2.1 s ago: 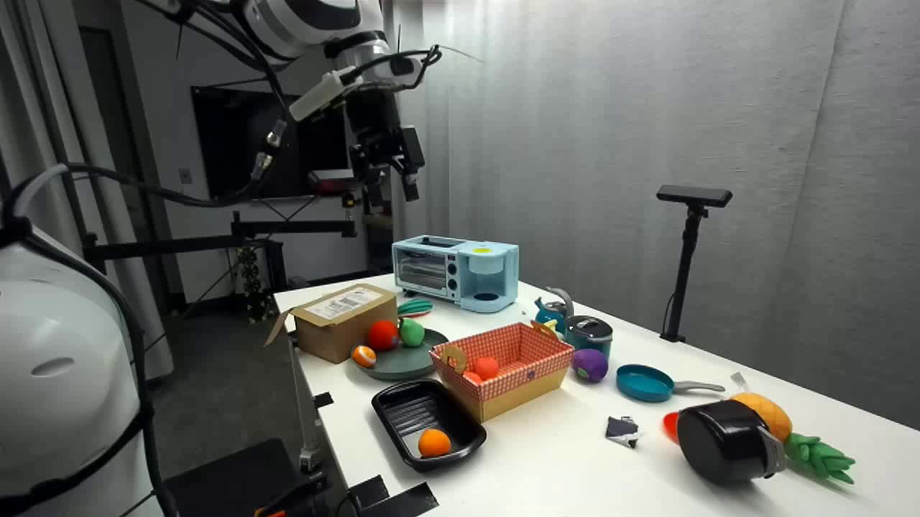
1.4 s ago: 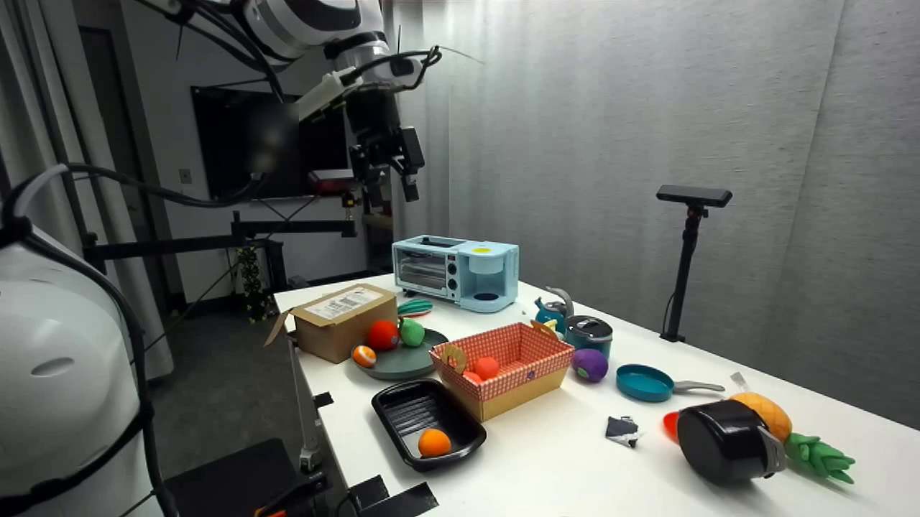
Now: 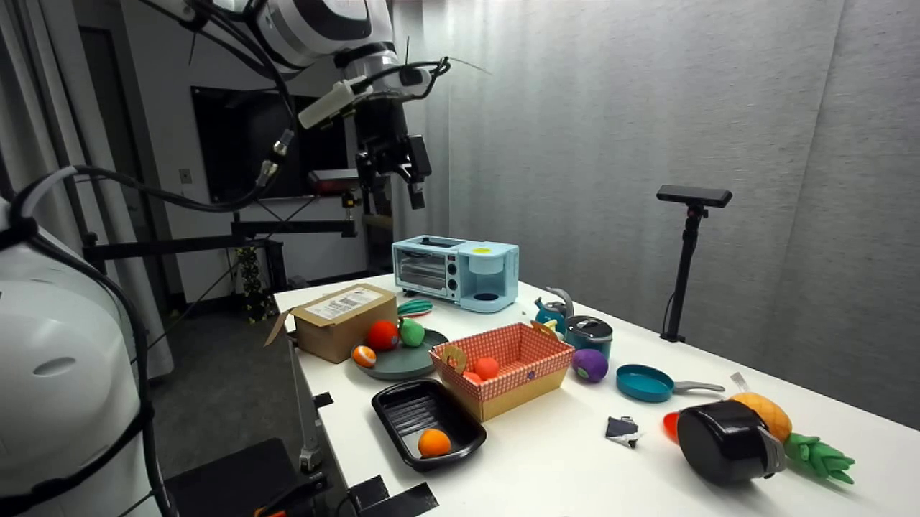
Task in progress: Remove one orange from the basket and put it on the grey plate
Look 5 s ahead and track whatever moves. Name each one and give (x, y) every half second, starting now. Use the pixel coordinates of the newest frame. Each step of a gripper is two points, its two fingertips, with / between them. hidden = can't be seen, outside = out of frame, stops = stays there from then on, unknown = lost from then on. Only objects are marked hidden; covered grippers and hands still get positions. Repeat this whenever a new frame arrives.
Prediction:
gripper: (420, 207)/(387, 213) (440, 225)/(406, 229) (469, 249)/(432, 249) (481, 277)/(444, 273) (479, 304)/(441, 297) (487, 327)/(449, 319) (499, 343)/(462, 333) (503, 352)/(466, 342) (504, 350)/(468, 341) (506, 361)/(469, 351) (506, 375)/(471, 364)

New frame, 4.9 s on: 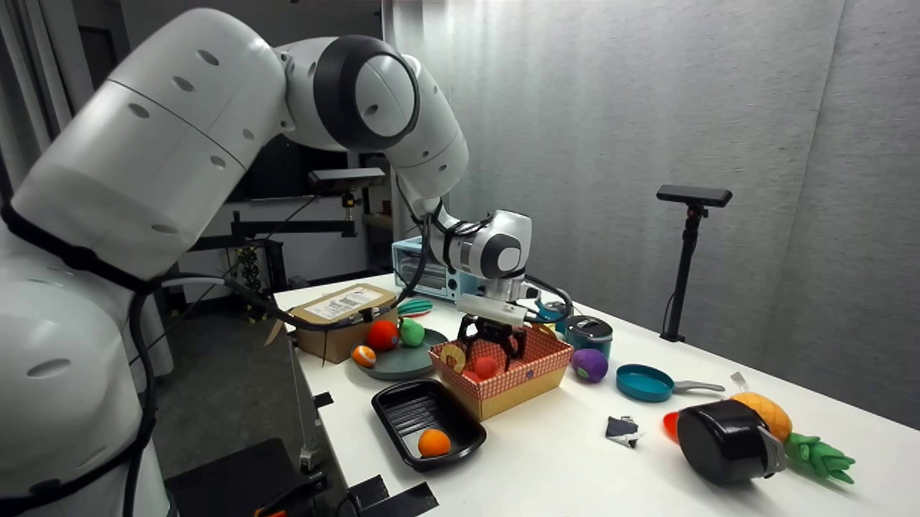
reddish-orange toy fruit: (486, 368) (484, 368) (484, 366) (489, 364) (494, 362) (496, 356) (486, 331) (477, 307) (445, 297) (424, 304) (425, 310)
gripper: (506, 372)/(470, 361) (507, 383)/(472, 371) (512, 370)/(477, 360) (511, 368)/(478, 358) (508, 379)/(484, 372) (503, 377)/(495, 375) (507, 359)/(501, 357) (500, 317)/(494, 316) (447, 308)/(441, 307) (427, 316)/(421, 315) (434, 327)/(428, 326)

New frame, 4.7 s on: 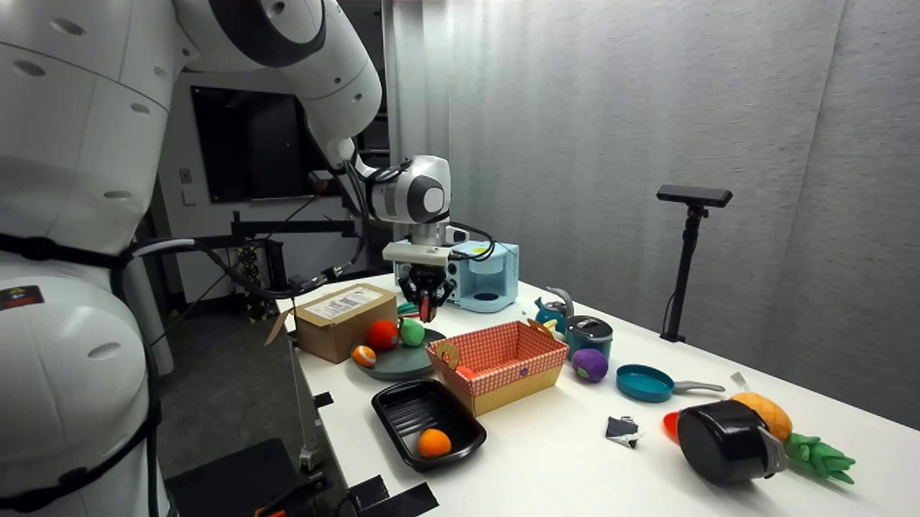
reddish-orange toy fruit: (424, 307) (426, 312) (427, 316) (418, 318) (416, 320) (413, 320) (410, 319) (411, 332) (407, 354) (395, 350) (398, 349)
gripper: (430, 320)/(424, 319) (434, 330)/(428, 329) (433, 330)/(427, 329) (424, 330)/(418, 329) (421, 332)/(415, 331) (419, 331)/(413, 331) (415, 330)/(408, 329) (418, 330)/(404, 328) (428, 327)/(395, 323) stops

